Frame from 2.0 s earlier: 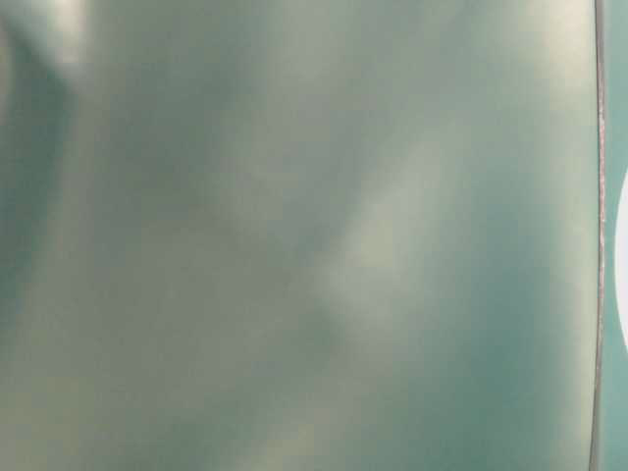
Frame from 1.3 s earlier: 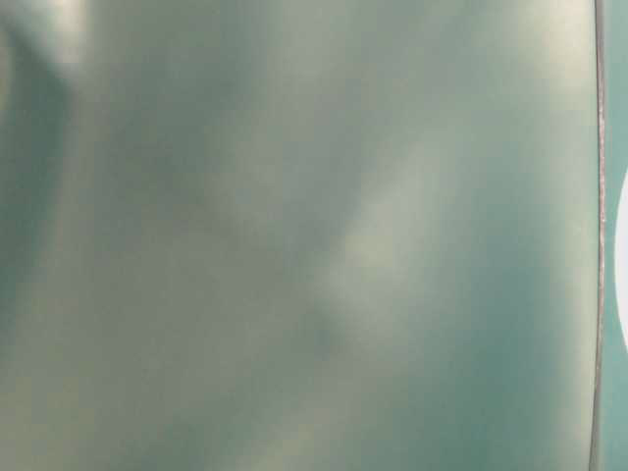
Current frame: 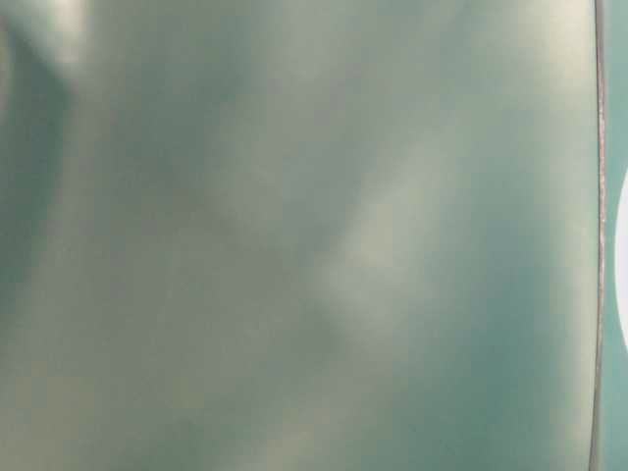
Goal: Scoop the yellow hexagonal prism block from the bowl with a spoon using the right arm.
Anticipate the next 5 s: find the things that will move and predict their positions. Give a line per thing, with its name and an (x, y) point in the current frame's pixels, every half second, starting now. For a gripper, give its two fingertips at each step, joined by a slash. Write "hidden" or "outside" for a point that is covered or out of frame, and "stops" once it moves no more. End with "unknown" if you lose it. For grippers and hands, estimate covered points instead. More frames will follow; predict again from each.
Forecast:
red plastic spoon: hidden hidden (567, 63) (476, 82) (518, 124) (563, 127) (582, 131) (595, 135) (608, 139) (620, 141) (623, 144)
black robot gripper: outside outside outside (442, 40)/(453, 29) (482, 95)/(489, 85) (534, 115)/(538, 108) (560, 125)/(563, 119) (580, 133)/(582, 127) (599, 140)/(601, 134) (617, 145)/(618, 139) (626, 148)/(626, 144)

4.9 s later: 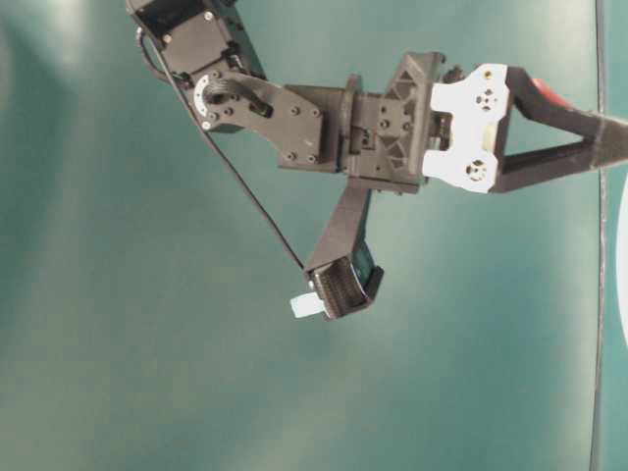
red plastic spoon: (623, 136) (622, 177) (622, 202) (618, 234) (616, 250) (615, 266) (609, 276) (585, 265) (561, 254) (526, 241) (446, 222)
yellow hexagonal prism block: hidden hidden hidden hidden hidden hidden hidden hidden hidden (529, 320) (441, 301)
white bowl: (622, 260) (622, 260) (622, 260) (621, 248) (619, 241) (616, 236) (614, 233) (617, 241) (620, 249) (622, 255) (622, 255)
black robot gripper: (626, 140)/(626, 136) (626, 183)/(626, 178) (626, 215)/(626, 210) (626, 247)/(626, 242) (626, 259)/(626, 254) (622, 277)/(624, 271) (612, 286)/(614, 280) (579, 259)/(584, 253) (547, 233)/(554, 226) (504, 208)/(514, 200) (423, 188)/(436, 181)

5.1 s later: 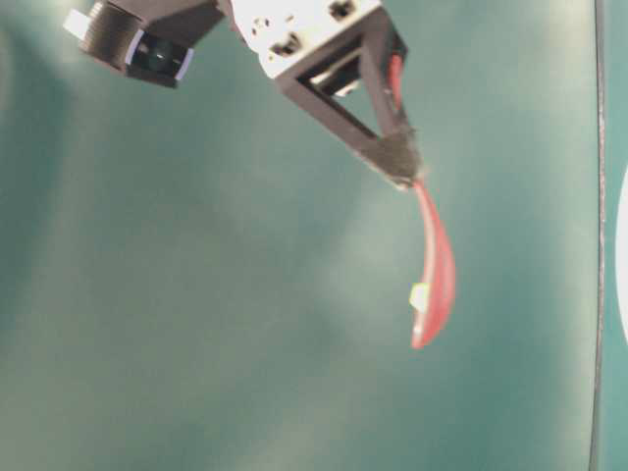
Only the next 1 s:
red plastic spoon: (429, 218) (397, 206) (364, 194)
yellow hexagonal prism block: (422, 297) (388, 282) (355, 266)
black robot gripper: (406, 184)/(419, 177) (375, 172)/(390, 164) (344, 161)/(360, 152)

